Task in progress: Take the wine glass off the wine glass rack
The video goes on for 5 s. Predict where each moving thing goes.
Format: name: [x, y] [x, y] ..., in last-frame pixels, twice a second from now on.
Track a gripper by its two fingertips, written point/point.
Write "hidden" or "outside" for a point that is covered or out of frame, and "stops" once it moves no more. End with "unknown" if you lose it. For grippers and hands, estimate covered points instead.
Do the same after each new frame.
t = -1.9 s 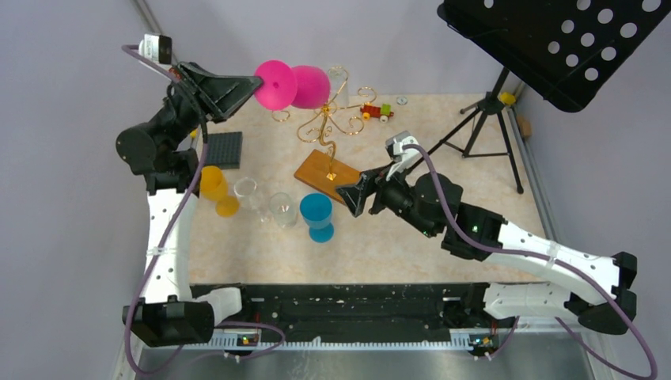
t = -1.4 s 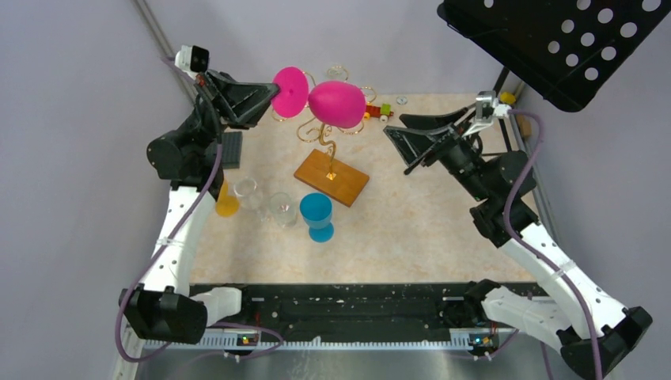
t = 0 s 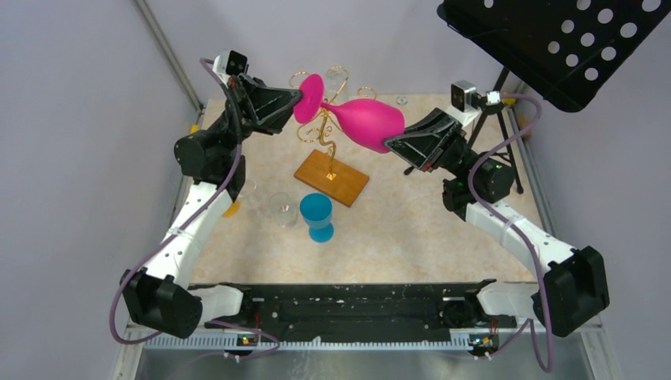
pink wine glass: [354, 119] [372, 117] [409, 122] [412, 155] [393, 194] [378, 217] [368, 219] stops
robot's left gripper: [300, 90]/[300, 90] [313, 94]/[290, 83] [314, 94]/[294, 84] [304, 94]/[304, 89] [250, 102]/[268, 100] [251, 112]/[274, 109] [252, 111]/[276, 109] [253, 109]/[277, 108] [252, 108]/[276, 107] [251, 109]/[276, 108] [256, 114]/[281, 113]
robot's right gripper: [384, 138]/[383, 137] [393, 138]/[393, 137] [423, 136]/[424, 136] [420, 166]/[420, 166] [391, 199]/[391, 199] [372, 224]/[372, 224] [363, 224]/[363, 223] [356, 224]/[362, 219] [344, 200]/[359, 186] [340, 129]/[353, 119] [350, 63]/[362, 68]

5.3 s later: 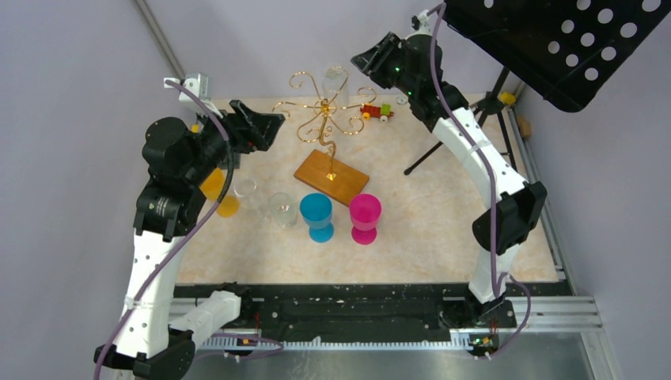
clear wine glass: [335, 85] [335, 85] [335, 85] [335, 85] [334, 84] [332, 82] [332, 82] [336, 81] [342, 81] [345, 80] [348, 80]
robot's right gripper: [352, 60]/[360, 66] [342, 59]/[346, 63] [336, 62]/[342, 66] [337, 66]/[342, 70] [332, 65]/[336, 68] [330, 64]/[333, 67] [332, 66]/[332, 67] [337, 65]/[338, 66] [346, 63]/[346, 63] [349, 61]/[349, 62] [353, 60]/[354, 60]

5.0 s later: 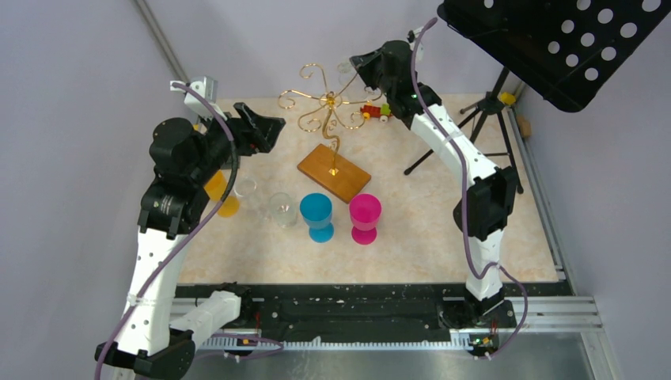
clear wine glass: [348, 80] [355, 76] [357, 77] [364, 78] [371, 79] [375, 78] [377, 80] [372, 82] [363, 80] [358, 77] [362, 68]
robot's right gripper: [353, 60]/[354, 61] [358, 55]/[358, 55] [361, 57]/[362, 58] [367, 60]/[368, 60] [372, 61]/[373, 62] [379, 61]/[379, 61] [384, 64]/[384, 64] [374, 65]/[375, 66] [365, 67]/[366, 68] [357, 60]/[357, 61] [363, 51]/[364, 52]

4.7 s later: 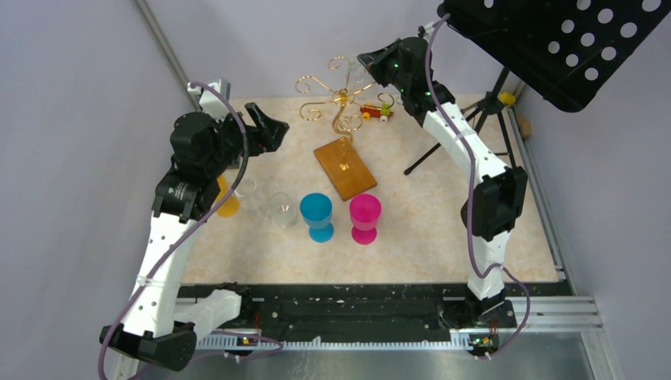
clear wine glass: [358, 76] [365, 63] [372, 51] [373, 44] [388, 36] [415, 94] [425, 144] [411, 169] [405, 177] [407, 177] [396, 153]
robot's left gripper: [262, 128]/[286, 124] [261, 128]/[286, 124] [262, 129]/[287, 126] [264, 129]/[288, 127] [271, 131]/[293, 129] [303, 131]/[312, 133] [347, 155]/[350, 156] [387, 177]/[393, 171] [397, 173]/[398, 169] [402, 171]/[402, 171] [387, 150]/[387, 150]
robot's right gripper: [359, 58]/[359, 59] [366, 48]/[366, 49] [376, 36]/[376, 36] [376, 31]/[376, 31] [392, 16]/[392, 17] [424, 75]/[424, 75] [433, 140]/[433, 141] [415, 162]/[415, 162] [411, 163]/[412, 163] [408, 160]/[412, 164] [430, 145]/[439, 148]

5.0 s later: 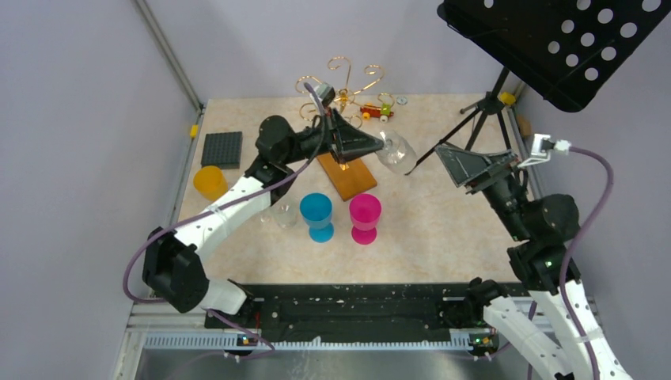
clear wine glass: [395, 151] [393, 128] [392, 132] [391, 137] [400, 134] [413, 138] [422, 154] [418, 185] [414, 204] [409, 211] [407, 215]
robot's left gripper: [383, 143]/[383, 143] [369, 117]/[369, 117] [359, 119]/[359, 119] [355, 125]/[355, 125] [368, 130]/[349, 117] [359, 141]/[361, 143] [308, 154]/[332, 162] [288, 162]/[316, 172] [288, 166]/[316, 176] [267, 166]/[297, 171] [241, 174]/[276, 173]
robot's right gripper: [437, 144]/[445, 145] [433, 143]/[434, 139] [412, 153]/[404, 144] [402, 161]/[399, 157] [403, 158]/[403, 157] [427, 138]/[428, 138] [437, 154]/[439, 154] [409, 195]/[411, 195] [400, 216]/[401, 215] [398, 219]/[399, 218] [393, 216]/[403, 213]

